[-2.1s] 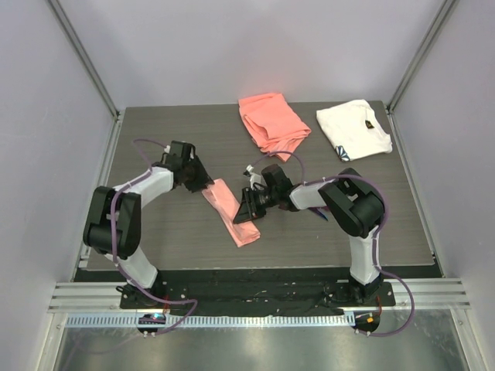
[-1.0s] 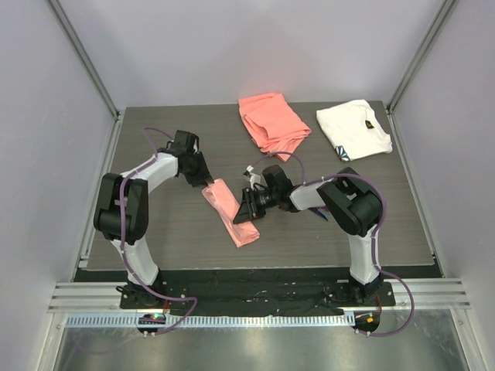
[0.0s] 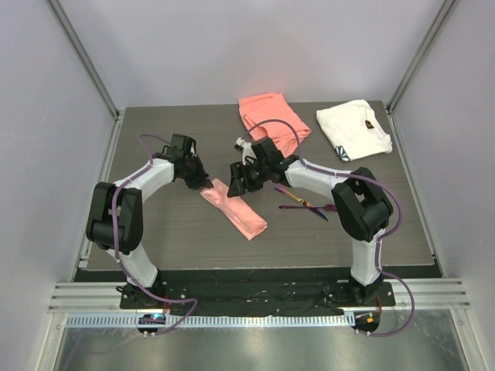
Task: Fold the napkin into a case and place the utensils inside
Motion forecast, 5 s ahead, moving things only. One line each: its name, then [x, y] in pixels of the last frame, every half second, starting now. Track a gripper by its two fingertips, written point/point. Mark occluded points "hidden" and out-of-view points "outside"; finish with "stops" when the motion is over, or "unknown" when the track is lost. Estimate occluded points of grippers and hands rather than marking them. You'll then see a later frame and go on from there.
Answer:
robot's left gripper: [212, 185]/[212, 185] [212, 186]/[212, 186] [213, 184]/[213, 184] [201, 182]/[208, 176] [199, 193]/[203, 189] [203, 188]/[204, 188] [210, 189]/[210, 189] [211, 188]/[211, 188] [208, 189]/[209, 188] [197, 183]/[200, 180] [194, 196]/[203, 188]
robot's right gripper: [228, 196]/[239, 192] [216, 194]/[225, 184] [216, 191]/[220, 185] [217, 188]/[217, 188] [217, 188]/[217, 188] [216, 185]/[216, 185] [216, 186]/[216, 186] [211, 193]/[211, 193] [212, 200]/[212, 200] stops

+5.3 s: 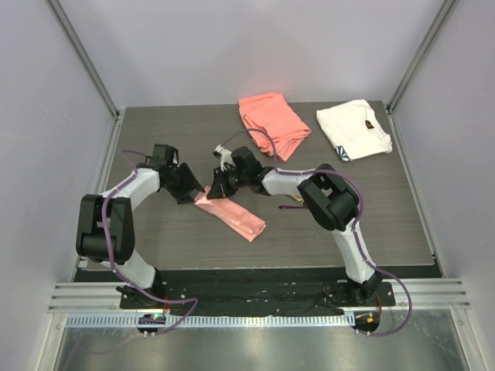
robot's left gripper: [194, 200]/[204, 191] [194, 204]/[205, 195] [197, 202]/[205, 195] [203, 195]/[203, 195] [204, 194]/[204, 194] [204, 193]/[204, 193] [204, 195]/[204, 195] [204, 196]/[204, 196] [192, 187]/[198, 180] [204, 201]/[207, 199] [203, 205]/[208, 204]
robot's right gripper: [208, 198]/[208, 198] [208, 200]/[209, 199] [206, 203]/[207, 202] [203, 205]/[207, 203] [204, 205]/[212, 200] [200, 205]/[208, 199] [201, 202]/[207, 198] [202, 203]/[205, 201] [209, 202]/[209, 202] [212, 196]/[212, 196] [212, 195]/[212, 195]

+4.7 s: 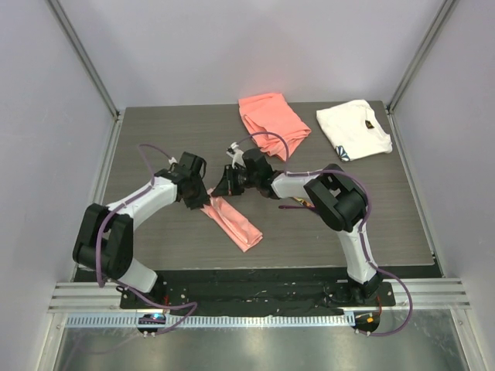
robot's right gripper: [213, 195]/[213, 195] [213, 195]/[213, 195] [213, 195]/[213, 195] [215, 198]/[215, 198] [213, 205]/[213, 205] [210, 206]/[213, 207] [213, 207]/[218, 209] [212, 201]/[216, 204] [207, 203]/[211, 207] [211, 206]/[215, 210] [216, 211]/[217, 211]

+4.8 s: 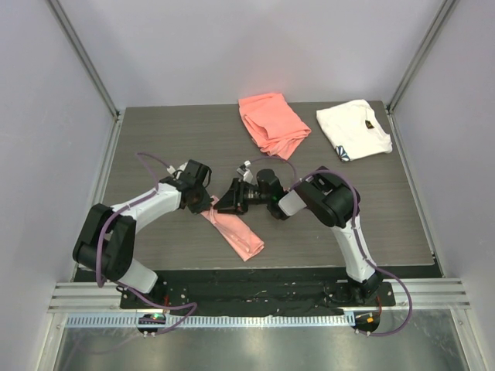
pink folded napkin: [234, 230] [234, 230] [234, 228] [234, 227] [234, 225] [234, 226] [233, 226] [230, 225] [228, 224] stops
robot's left gripper: [208, 207]/[208, 207] [209, 208]/[209, 208] [206, 211]/[206, 211] [209, 208]/[209, 208] [205, 207]/[205, 207] [204, 208]/[204, 208] [205, 208]/[205, 208] [201, 209]/[205, 206] [190, 202]/[190, 202] [194, 211]/[194, 211] [185, 205]/[185, 205]
robot's right gripper: [214, 208]/[218, 212] [211, 206]/[211, 206] [208, 209]/[208, 209] [205, 213]/[205, 213] [211, 211]/[216, 212] [213, 208]/[214, 209] [206, 213]/[206, 213] [204, 212]/[204, 212] [205, 212]/[205, 212] [200, 211]/[200, 211] [200, 210]/[200, 210]

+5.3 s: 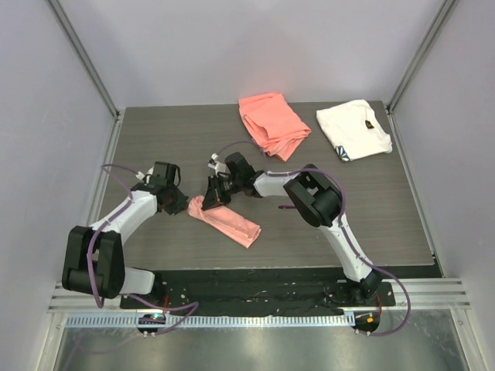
pink folded napkin: [225, 222] [226, 219] [227, 216] stops
robot's left gripper: [184, 207]/[185, 206] [189, 210]/[191, 208] [191, 207]/[194, 204] [188, 200]/[192, 196] [199, 193]/[202, 191] [210, 187]/[212, 186] [210, 189]/[212, 188] [212, 188]/[212, 188] [214, 187]/[214, 187] [218, 186]/[218, 186] [206, 191]/[208, 190]
robot's right gripper: [201, 209]/[202, 209] [204, 206]/[205, 206] [200, 203]/[200, 203] [210, 199]/[212, 199] [216, 195]/[216, 195] [217, 194]/[217, 194] [217, 194]/[217, 194] [218, 191]/[218, 191] [214, 190]/[214, 190] [209, 194]/[209, 194] [209, 194]/[209, 194]

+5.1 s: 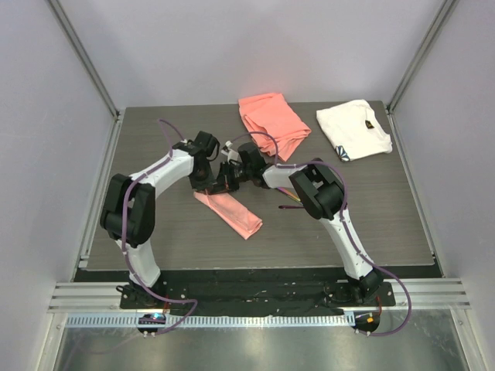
robot's right gripper: [209, 194]/[209, 194] [209, 194]/[209, 194] [210, 195]/[210, 195] [210, 195]/[210, 195] [207, 197]/[207, 197] [201, 195]/[201, 195] [205, 195]/[205, 195] [200, 197]/[200, 197] [200, 198]/[201, 198] [194, 194]/[196, 195] [198, 198]/[198, 198]

